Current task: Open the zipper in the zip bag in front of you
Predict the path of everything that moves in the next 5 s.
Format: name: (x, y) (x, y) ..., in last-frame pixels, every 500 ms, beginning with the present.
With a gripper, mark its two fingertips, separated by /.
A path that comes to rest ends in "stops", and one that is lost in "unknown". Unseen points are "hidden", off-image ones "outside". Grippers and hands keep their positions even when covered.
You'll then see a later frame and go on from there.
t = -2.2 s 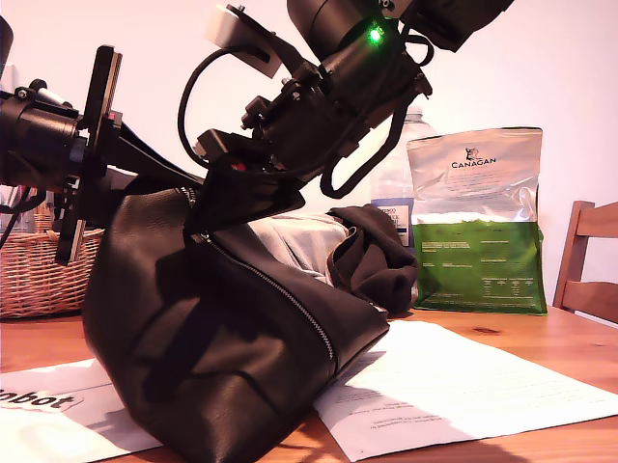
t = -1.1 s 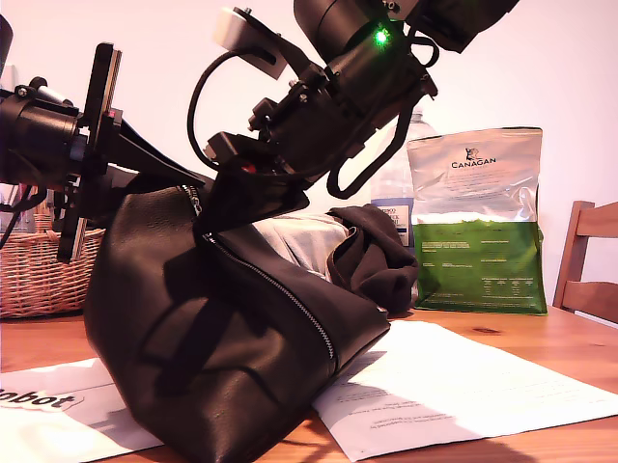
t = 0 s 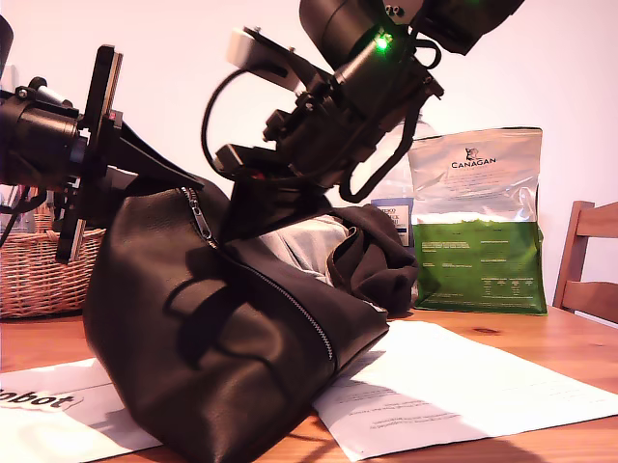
silver zipper pull: (203, 226) (200, 232) (199, 235) stops
robot's left gripper: (203, 190)/(204, 188) (198, 203)/(199, 200) stops
robot's right gripper: (219, 239)/(232, 238) (200, 241)/(216, 239) (194, 232)/(211, 230) (191, 224)/(207, 222) (180, 220)/(197, 219) (180, 241)/(197, 239) (186, 240)/(195, 238) (188, 239)/(193, 238) (181, 239)/(195, 238) (189, 243)/(203, 241) (192, 245)/(206, 243)

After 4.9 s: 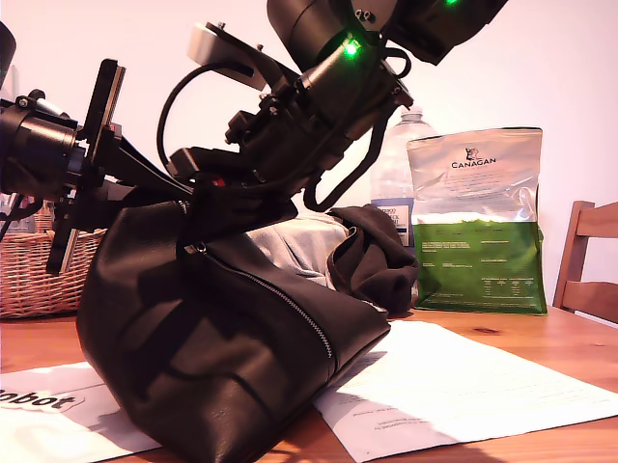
robot's right gripper: (190, 244)/(205, 242) (195, 244)/(209, 242) (193, 244)/(210, 242) (234, 248)/(250, 245) (204, 259)/(225, 256) (187, 253)/(209, 252) (183, 238)/(204, 237) (188, 243)/(204, 243) (192, 242)/(199, 242) (181, 242)/(191, 242) (183, 245)/(199, 243)

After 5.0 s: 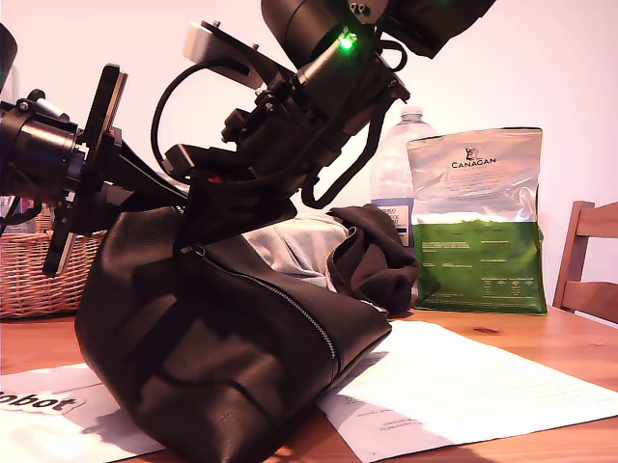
black leather zip bag: (216, 329) (216, 329) (216, 329) (216, 329) (216, 328) (211, 327) (202, 326) (198, 325) (194, 325) (190, 325) (187, 325)
silver zipper pull: (194, 241) (194, 241) (195, 242) (195, 242) (198, 245) (204, 252) (213, 262) (227, 270) (250, 286) (277, 307) (305, 328)
white printed paper sheet: (449, 388) (449, 388) (449, 388) (449, 388) (449, 388) (444, 388) (434, 388) (430, 388) (426, 388) stops
white paper with robot logo: (63, 417) (63, 417) (63, 417) (63, 417) (63, 417) (60, 415) (56, 413) (53, 412) (51, 411) stops
robot's left gripper: (196, 211)/(197, 209) (196, 211)/(197, 209) (196, 211)/(197, 209) (196, 211)/(197, 209) (196, 209)/(197, 206) (183, 208)/(184, 206) (172, 209)/(173, 207) (167, 210)/(167, 208) (165, 211)/(165, 208) (158, 211)/(159, 209) (158, 211)/(159, 208)
robot's right gripper: (183, 245)/(199, 243) (187, 245)/(196, 244) (189, 244)/(195, 244) (190, 244)/(194, 244) (194, 250)/(198, 250) (202, 255)/(206, 255) (214, 268)/(217, 267) (227, 278)/(230, 277) (237, 285)/(240, 284) (274, 312)/(276, 311) (306, 340)/(308, 339)

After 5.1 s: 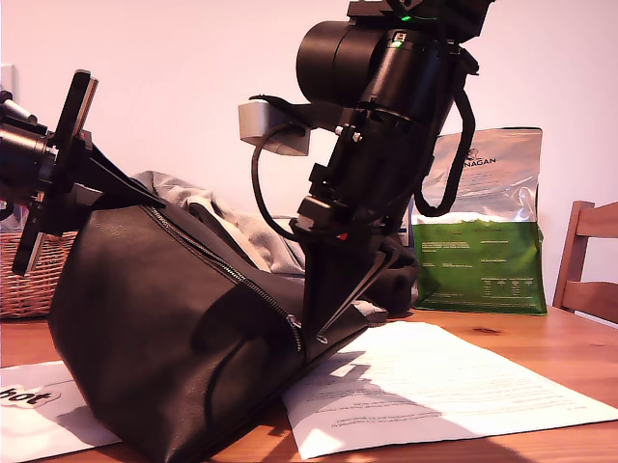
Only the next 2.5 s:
silver zipper pull: (311, 332) (292, 341) stops
robot's left gripper: (158, 211)/(159, 208) (158, 211)/(160, 205) (168, 194)/(183, 154) (177, 141)/(192, 118) (150, 79)/(150, 79) (91, 40)/(92, 40)
robot's right gripper: (306, 340)/(308, 339) (308, 349)/(329, 337) (284, 219)/(309, 217) (265, 209)/(289, 213) (299, 173)/(299, 173) (460, 115)/(461, 115)

